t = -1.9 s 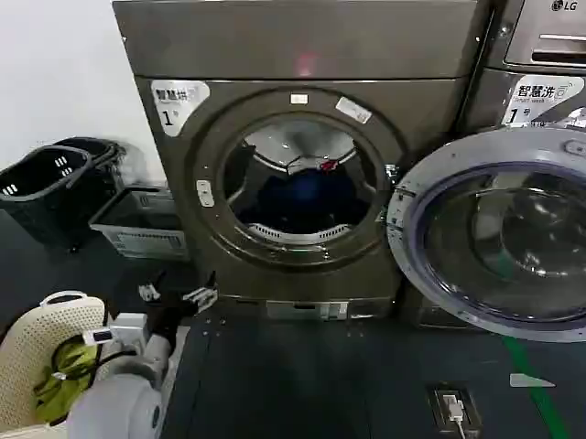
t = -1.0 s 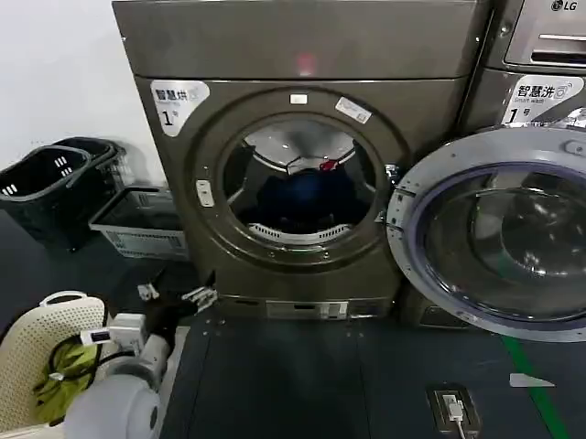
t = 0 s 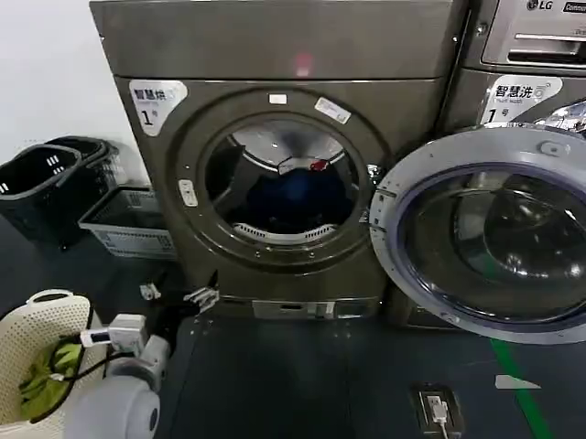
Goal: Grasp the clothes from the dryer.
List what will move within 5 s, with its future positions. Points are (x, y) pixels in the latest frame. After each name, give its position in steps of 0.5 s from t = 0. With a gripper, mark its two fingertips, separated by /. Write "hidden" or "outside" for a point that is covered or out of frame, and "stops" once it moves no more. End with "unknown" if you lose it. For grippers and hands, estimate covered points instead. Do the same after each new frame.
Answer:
dark navy garment: (294, 200) (287, 200) (280, 200) (272, 200) (270, 201) (268, 201) (268, 210) (266, 221) (263, 236) (261, 252) (256, 272)

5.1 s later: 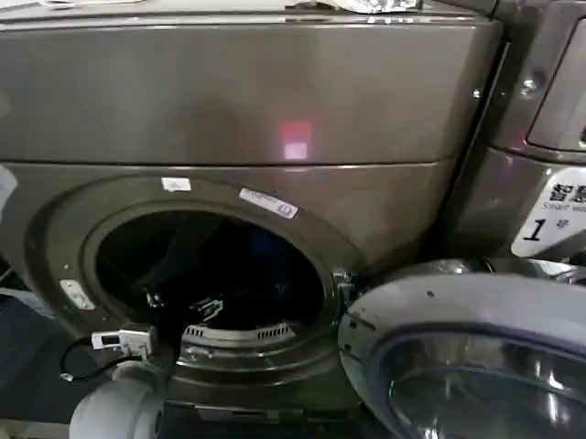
robot's left gripper: (184, 283)/(220, 286) (206, 268)/(237, 272) (223, 242)/(250, 252) (246, 242)/(255, 268) (251, 248)/(250, 275) (257, 254)/(255, 280) (263, 268)/(262, 294) (266, 276)/(267, 301) (271, 293)/(271, 295) (271, 297)/(271, 297) (273, 292)/(273, 292)

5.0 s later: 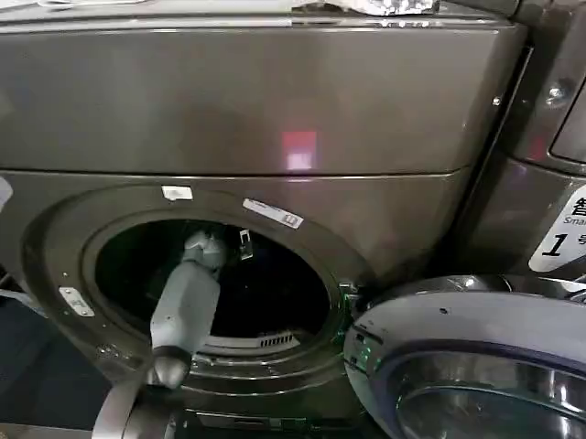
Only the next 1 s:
robot's left gripper: (273, 292)/(273, 292) (278, 241)/(278, 241) (251, 203)/(251, 203)

